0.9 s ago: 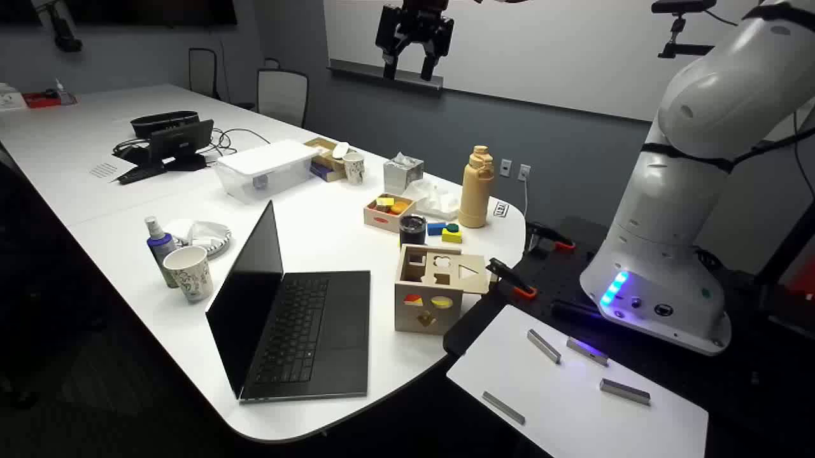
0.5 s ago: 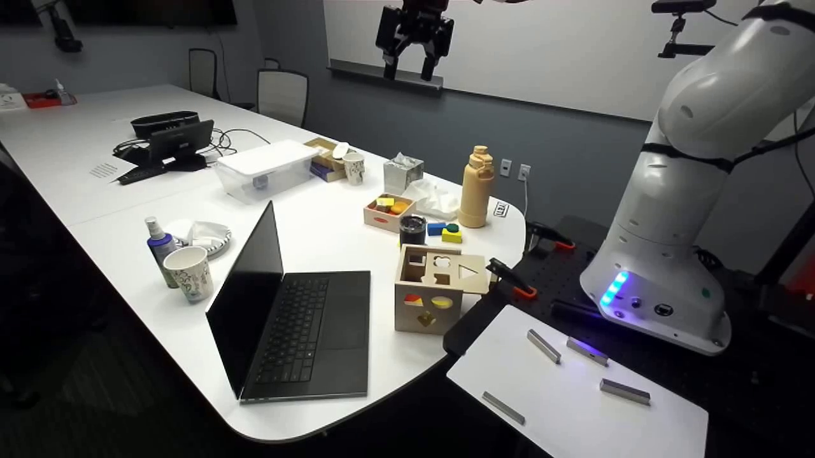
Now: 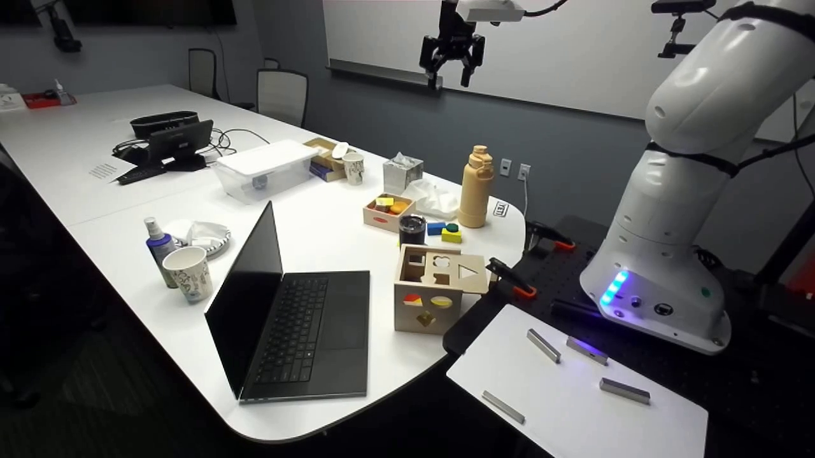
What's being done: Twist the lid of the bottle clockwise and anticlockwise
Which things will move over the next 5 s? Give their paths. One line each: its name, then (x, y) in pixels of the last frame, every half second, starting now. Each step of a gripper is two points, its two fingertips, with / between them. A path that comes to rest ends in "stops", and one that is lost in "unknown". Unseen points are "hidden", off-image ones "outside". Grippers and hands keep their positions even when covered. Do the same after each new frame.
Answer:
gripper: (462, 86)/(432, 89) (481, 107)/(453, 113) (487, 126)/(459, 130) (499, 136)/(473, 138) (497, 140)/(471, 141) (497, 145)/(471, 146) (494, 149)/(468, 150) (486, 151)/(473, 152) stops

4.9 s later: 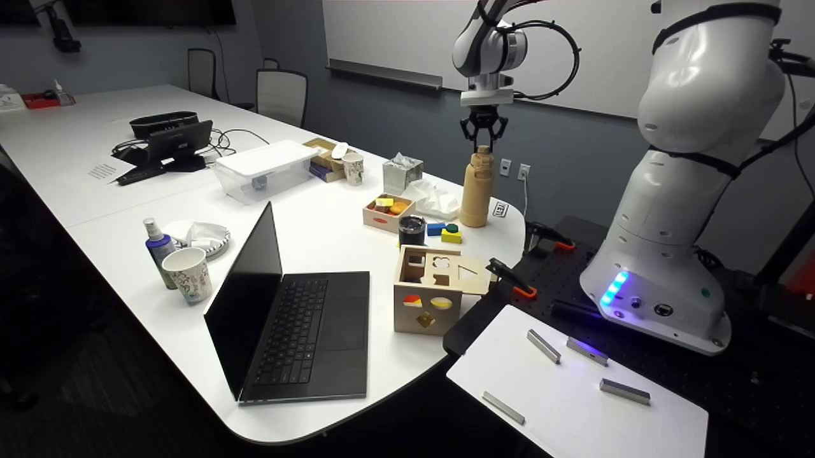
gripper: (490, 151)/(477, 152) (492, 152)/(478, 152) (492, 152)/(478, 151) (487, 150)/(474, 151) (480, 149)/(467, 150) (484, 149)/(473, 151) (484, 149)/(474, 151) (481, 149)/(473, 151) (485, 148)/(477, 151) (490, 145)/(476, 150) (496, 133)/(474, 138)

